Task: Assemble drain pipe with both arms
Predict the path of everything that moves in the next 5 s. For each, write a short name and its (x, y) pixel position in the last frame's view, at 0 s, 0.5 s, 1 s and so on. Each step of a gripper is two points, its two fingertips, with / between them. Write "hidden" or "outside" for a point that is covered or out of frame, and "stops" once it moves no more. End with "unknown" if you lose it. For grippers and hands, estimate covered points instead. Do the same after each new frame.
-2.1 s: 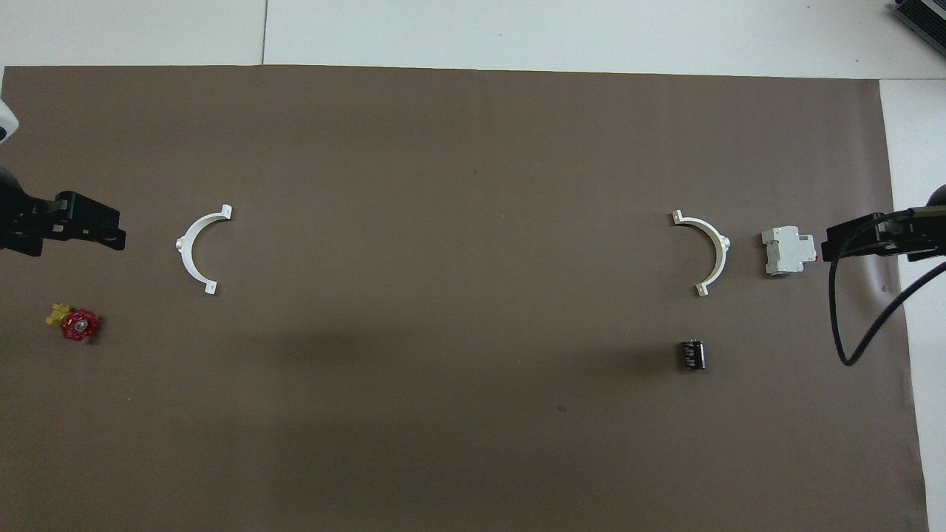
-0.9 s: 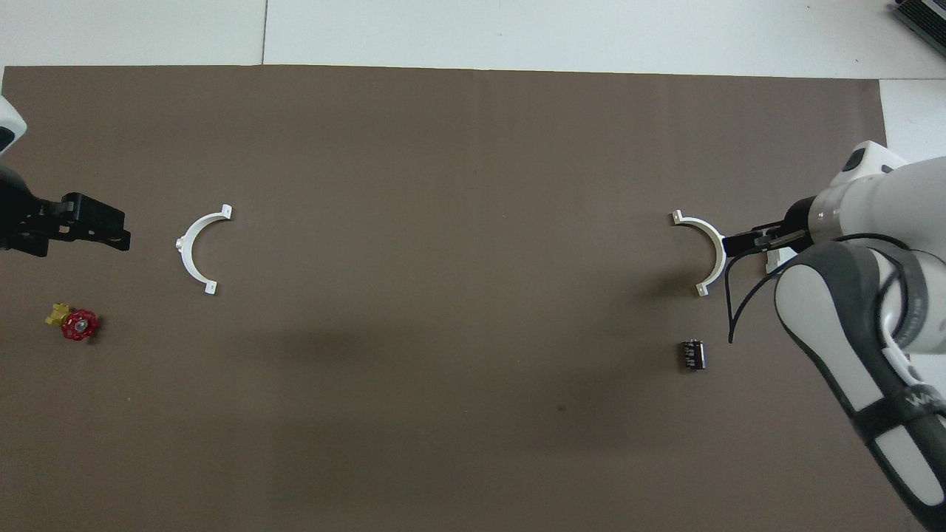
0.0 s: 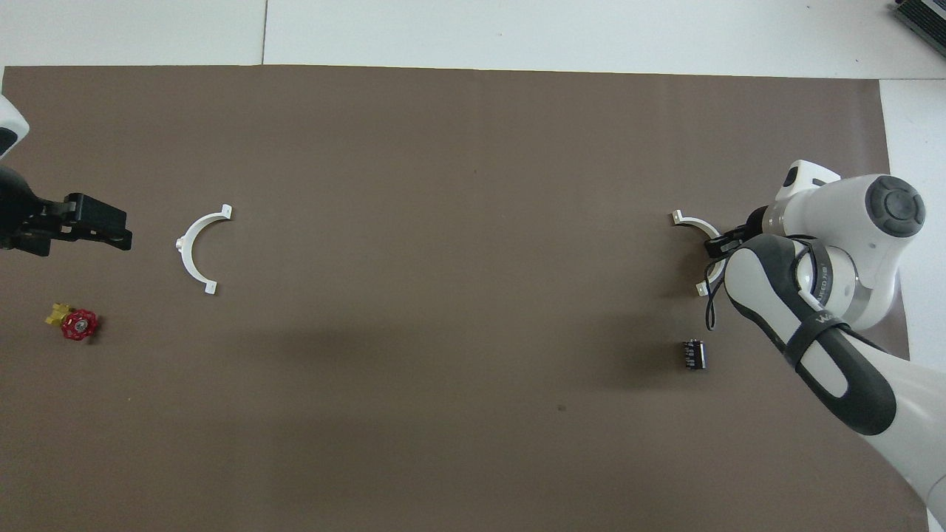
white half-ring pipe clamp: (704, 253) (705, 253) (668, 237) (527, 255) (496, 262) (482, 273) stops
robot's left gripper: (121, 239)/(43, 245) (122, 239)/(44, 245) (122, 238)/(44, 244) (123, 238)/(46, 245) (125, 239)/(47, 246) (131, 239)/(54, 245) (145, 244)/(74, 251) (173, 242)/(109, 249) (177, 240)/(120, 250) (197, 244)/(147, 260) (196, 246)/(166, 256)
robot's right gripper: (746, 226)/(712, 241) (730, 233)/(720, 237) (656, 223)/(646, 225) (539, 248)/(528, 249) (511, 259)/(500, 261) (513, 259)/(503, 261) (519, 256)/(497, 261) (637, 223)/(582, 221) (753, 251)/(696, 244) (832, 254)/(773, 252) (917, 256)/(845, 256)

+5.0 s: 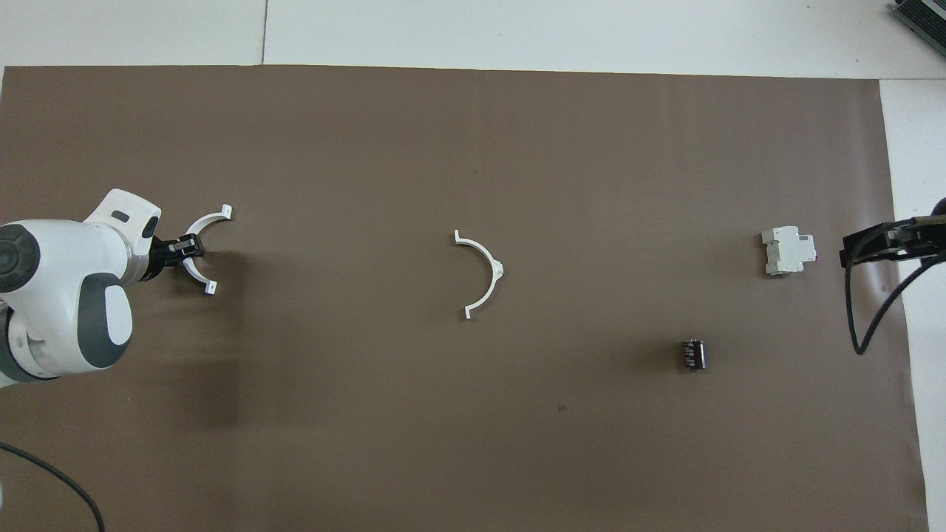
white half-ring pipe clamp: (203, 248) (255, 238) (308, 228) (376, 253) (424, 271) (440, 276) stops
robot's left gripper: (196, 246)/(165, 257) (193, 247)/(184, 250) (289, 233)/(281, 237) (374, 263)/(365, 269) (427, 287)/(419, 292) (427, 288)/(419, 293) (427, 286)/(419, 291) (430, 283)/(422, 288) (430, 284)/(422, 288) (440, 282)/(419, 295) (443, 276)/(400, 302)
robot's right gripper: (915, 256)/(844, 256) outside/(898, 267) outside/(871, 267) (923, 265)/(846, 268) stops

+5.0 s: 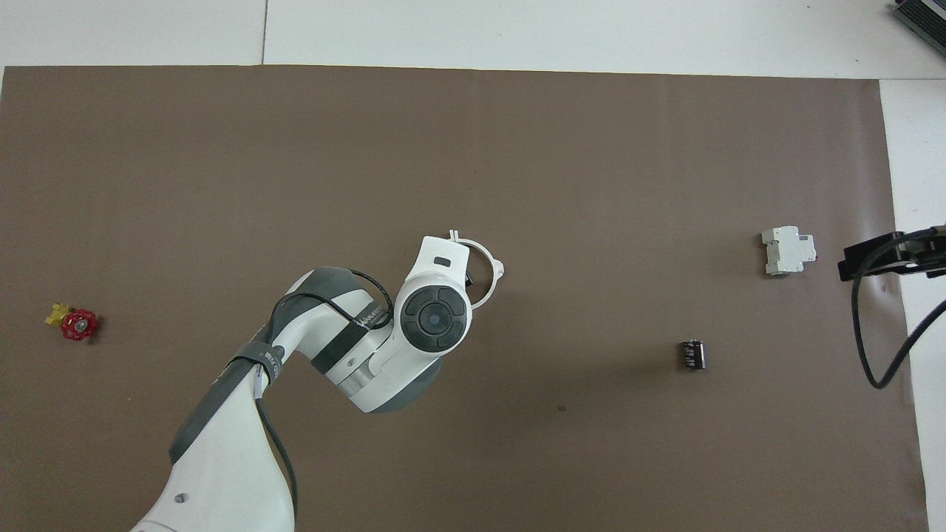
robot's left gripper: (444, 276)/(400, 302) (337, 245)/(280, 265) (214, 249)/(145, 256) (179, 248)/(112, 253) (161, 238)/(91, 244) (136, 250)/(65, 251) (153, 246)/(86, 248) (153, 244)/(86, 247) (152, 238)/(84, 241) (127, 243)/(54, 247) outside

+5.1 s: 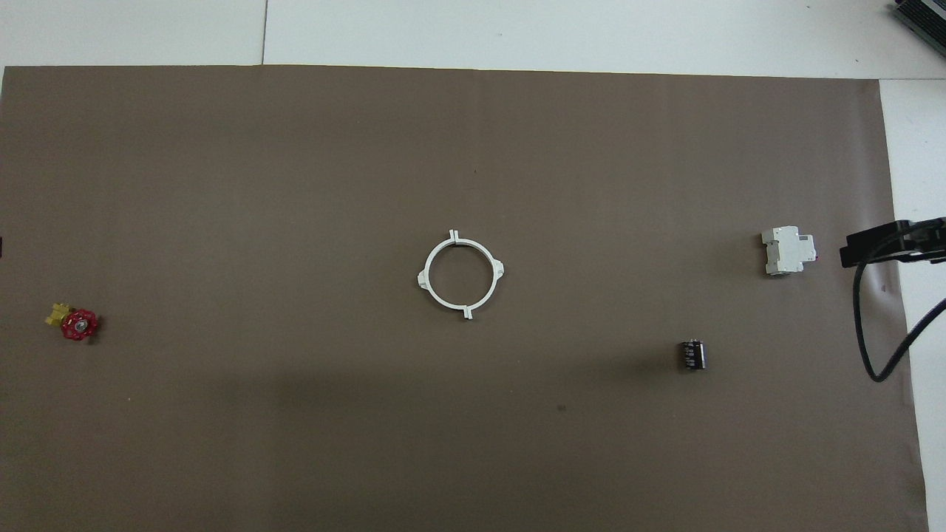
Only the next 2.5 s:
robot's left gripper: outside (32, 250)/outside (36, 239)/outside (50, 244)/outside stops

